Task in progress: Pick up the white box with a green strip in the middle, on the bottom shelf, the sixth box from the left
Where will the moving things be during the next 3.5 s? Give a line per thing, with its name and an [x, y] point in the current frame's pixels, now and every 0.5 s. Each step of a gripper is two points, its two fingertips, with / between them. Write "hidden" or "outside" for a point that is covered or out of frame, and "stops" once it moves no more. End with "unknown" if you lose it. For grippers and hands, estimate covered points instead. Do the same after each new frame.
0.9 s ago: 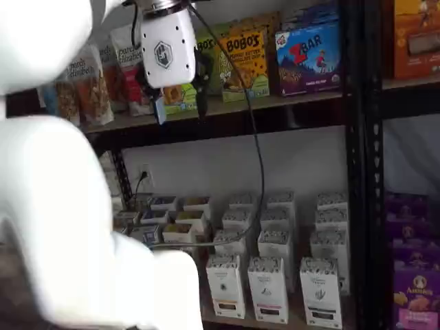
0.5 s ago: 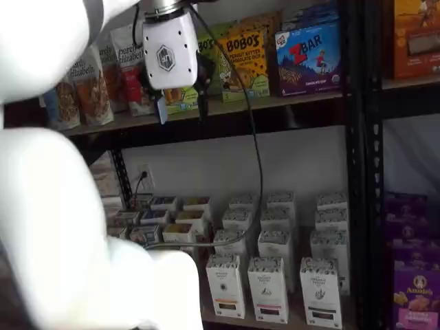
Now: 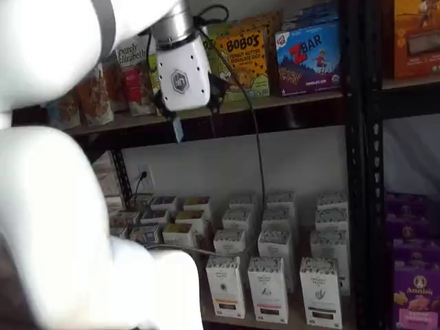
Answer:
gripper: [181, 137]/[217, 132] [209, 162]/[243, 155] [227, 190]/[261, 186] [236, 216]/[268, 215] [240, 240]/[271, 241] [248, 258]/[278, 257] [257, 268]/[286, 268] [261, 275]/[290, 275]

